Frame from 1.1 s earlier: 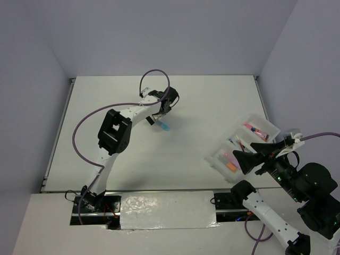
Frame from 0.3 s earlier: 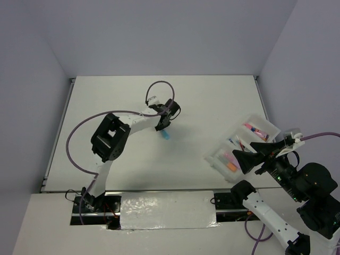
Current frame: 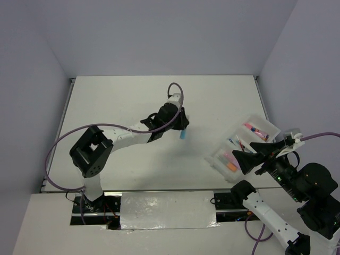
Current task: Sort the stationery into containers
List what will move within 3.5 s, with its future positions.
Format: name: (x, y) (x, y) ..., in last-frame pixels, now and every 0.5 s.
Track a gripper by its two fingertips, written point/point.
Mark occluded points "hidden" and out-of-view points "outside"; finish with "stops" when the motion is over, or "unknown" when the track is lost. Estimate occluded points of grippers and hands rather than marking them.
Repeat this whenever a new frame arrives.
blue highlighter: (185, 127) (220, 143) (227, 152) (225, 162) stops
robot's left gripper: (183, 121)/(188, 121) (232, 134)/(231, 138) (236, 149)/(235, 154) (232, 131)/(232, 149) (128, 88)/(150, 85) (48, 136)/(71, 124) (29, 147)/(53, 134) (39, 145)/(64, 135)
robot's right gripper: (234, 151)/(250, 143) (237, 152)/(253, 144) (239, 153)/(255, 145) (239, 153)/(255, 145) (247, 143)/(268, 137) (272, 151)/(296, 150) (272, 157)/(295, 157) (268, 157)/(290, 157)

